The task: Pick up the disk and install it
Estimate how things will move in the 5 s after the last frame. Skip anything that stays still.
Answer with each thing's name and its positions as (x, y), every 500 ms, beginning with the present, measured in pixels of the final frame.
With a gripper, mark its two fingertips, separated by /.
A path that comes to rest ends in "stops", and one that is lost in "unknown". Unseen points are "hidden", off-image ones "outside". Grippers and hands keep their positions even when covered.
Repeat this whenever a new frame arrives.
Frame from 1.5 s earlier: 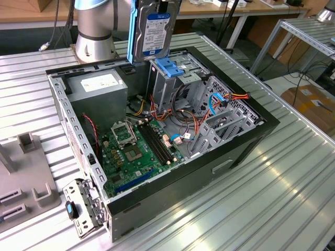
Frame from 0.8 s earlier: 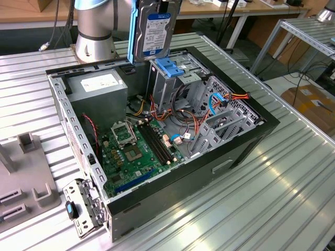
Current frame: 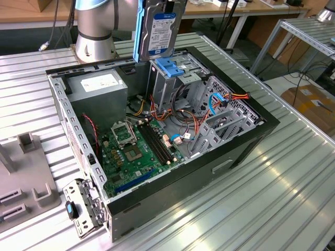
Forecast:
hard disk in blue caddy: (159, 27) (161, 27) (163, 27) (166, 26) (167, 26) (167, 26) (168, 26) (169, 25) (172, 25) (176, 25) (176, 25)
gripper: (160, 6)/(166, 11) (164, 6)/(170, 11) (166, 6)/(172, 11) (167, 5)/(174, 11) (168, 5)/(174, 11) (169, 5)/(175, 11) (169, 5)/(175, 11) (171, 5)/(177, 11) (176, 5)/(182, 10) stops

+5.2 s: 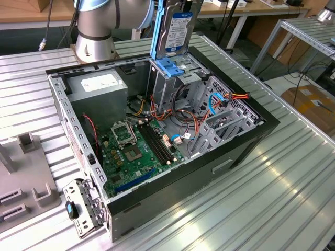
hard disk in blue caddy: (176, 25) (178, 25) (180, 25) (182, 25) (183, 28) (184, 29) (185, 30) (188, 33) (190, 36) (193, 39) (195, 41)
gripper: (178, 5)/(185, 10) (178, 5)/(185, 10) (182, 5)/(189, 10) (183, 5)/(190, 11) (184, 9)/(190, 14) (186, 10)/(192, 15) (187, 10)/(193, 15) (191, 14)/(198, 19) (195, 17)/(202, 22) (198, 19)/(205, 24) (200, 21)/(207, 26)

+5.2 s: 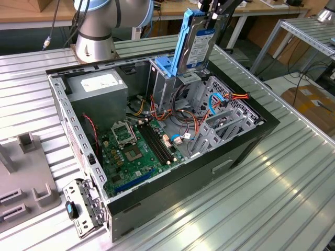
hard disk in blue caddy: (196, 42) (199, 44) (202, 46) (204, 49) (207, 51) (209, 54) (212, 56) (215, 59) (218, 62) (220, 64) (222, 64)
gripper: (201, 21)/(208, 27) (204, 24)/(211, 29) (206, 26)/(214, 31) (208, 27)/(215, 33) (212, 30)/(220, 36) (215, 32)/(223, 39) (219, 35)/(227, 42) (222, 38)/(230, 45) (225, 40)/(233, 47) (228, 43)/(237, 50) (230, 43)/(239, 49)

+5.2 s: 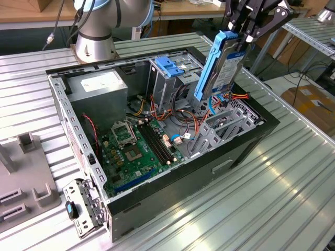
hard disk in blue caddy: (223, 64) (229, 70) (234, 76) (240, 82) (242, 83) (244, 85) (246, 87) (247, 88) (246, 88) (245, 88) (241, 89)
gripper: (231, 43)/(240, 49) (238, 48)/(248, 55) (244, 52)/(253, 60) (251, 58)/(261, 65) (255, 61)/(265, 69) (259, 64)/(269, 72) (259, 64)/(270, 72) (259, 64)/(270, 72) (260, 65)/(270, 73) (260, 65)/(270, 73) (252, 66)/(262, 74)

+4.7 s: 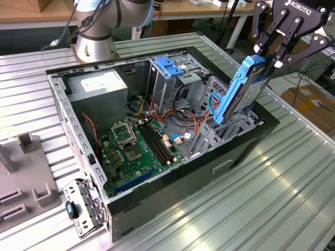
hard disk in blue caddy: (244, 88) (239, 89) (237, 89) (236, 89) (236, 90) (236, 90) (236, 91) (236, 91) stops
gripper: (257, 65)/(267, 73) (250, 66)/(260, 74) (248, 66)/(258, 74) (247, 67)/(256, 75) (246, 67)/(255, 75) (246, 67)/(255, 75) (248, 68)/(257, 76) (247, 69)/(257, 77) (247, 70)/(256, 78) stops

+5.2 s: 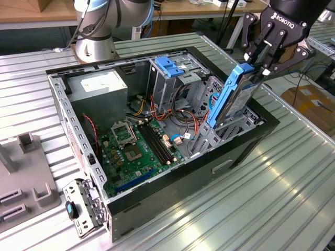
hard disk in blue caddy: (236, 94) (235, 96) (234, 97) (232, 101) (230, 104) (229, 106) (227, 109) (225, 112) (224, 115) (222, 118) (220, 120)
gripper: (246, 73)/(256, 80) (246, 74)/(255, 82) (245, 75)/(254, 83) (243, 79)/(252, 87) (240, 83)/(249, 91) (239, 86)/(248, 93) (238, 87)/(247, 94) (236, 91)/(244, 98) (234, 95)/(242, 102) (232, 98)/(240, 105) (230, 102)/(237, 109)

